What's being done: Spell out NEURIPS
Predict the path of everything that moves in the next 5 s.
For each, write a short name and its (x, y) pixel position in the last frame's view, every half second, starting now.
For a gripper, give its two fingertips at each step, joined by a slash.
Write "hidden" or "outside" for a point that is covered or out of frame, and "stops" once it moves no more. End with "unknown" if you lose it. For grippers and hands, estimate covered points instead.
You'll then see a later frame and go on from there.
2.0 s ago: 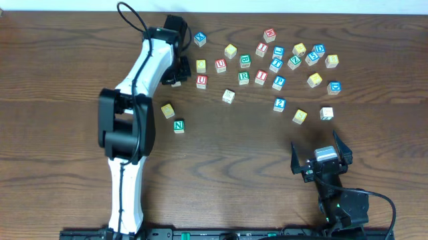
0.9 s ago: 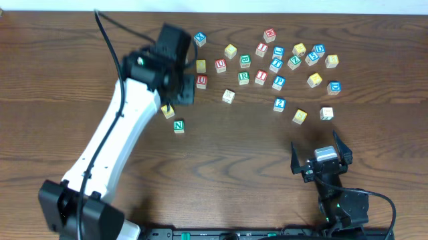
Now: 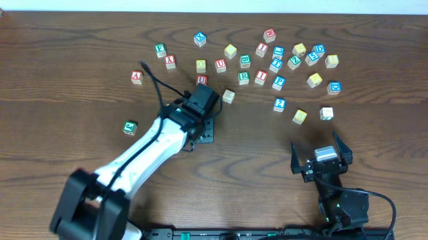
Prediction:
robot's left gripper: (195, 133)/(204, 133) (196, 134)/(204, 134) (192, 130)/(200, 130) (194, 130)/(201, 130) (191, 128)/(199, 128) (189, 127)/(196, 127) (189, 127)/(196, 127) (187, 127)/(198, 127) stops

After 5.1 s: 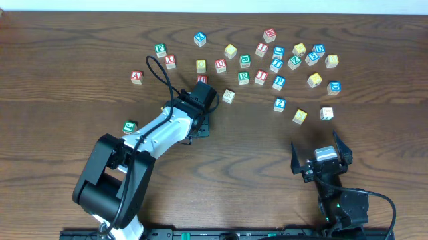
robot's left gripper: (186, 129)/(197, 129) (186, 129)/(197, 129) (187, 128)/(198, 128) (187, 128)/(198, 128) (186, 128)/(198, 128) (187, 124)/(198, 124) (186, 116)/(198, 116) (181, 92)/(198, 94) (172, 80)/(192, 81) (180, 67)/(203, 70) (186, 76)/(209, 80)

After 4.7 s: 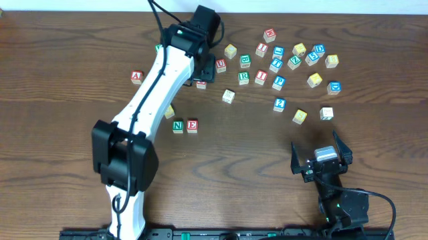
robot's left gripper: (182, 70)/(205, 74) (189, 77)/(211, 81) (190, 76)/(212, 80) (190, 75)/(213, 80) (192, 84)/(213, 89) (194, 80)/(215, 85) (190, 75)/(209, 79) (191, 78)/(210, 82) (192, 82)/(211, 86) stops

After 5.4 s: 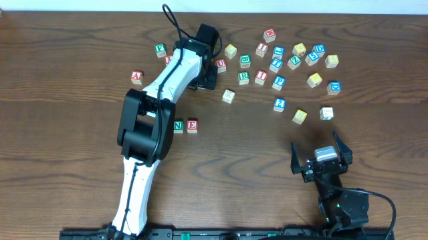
robot's left gripper: (194, 81)/(209, 84) (196, 82)/(206, 84) (198, 82)/(205, 83) (197, 83)/(204, 84) (191, 56)/(201, 57) (206, 69)/(216, 71) (199, 116)/(208, 118) (201, 132)/(210, 133) (200, 138)/(209, 138) (193, 133)/(202, 134) (196, 135)/(204, 135)

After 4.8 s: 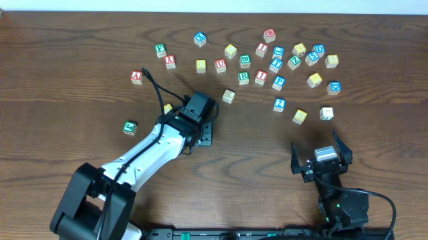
robot's left gripper: (195, 134)/(203, 135) (200, 137)/(209, 138) (200, 133)/(209, 134) (201, 131)/(209, 132) (202, 131)/(210, 132) (201, 128)/(209, 129) stops

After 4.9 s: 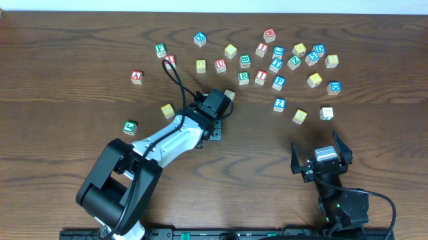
robot's left gripper: (201, 128)/(210, 129) (200, 128)/(211, 129) (203, 122)/(215, 123) (202, 120)/(214, 121) (200, 108)/(215, 110) (189, 91)/(206, 92) (147, 81)/(168, 79) (147, 85)/(169, 85) (150, 86)/(174, 86) (135, 86)/(158, 85) (131, 87)/(166, 85)

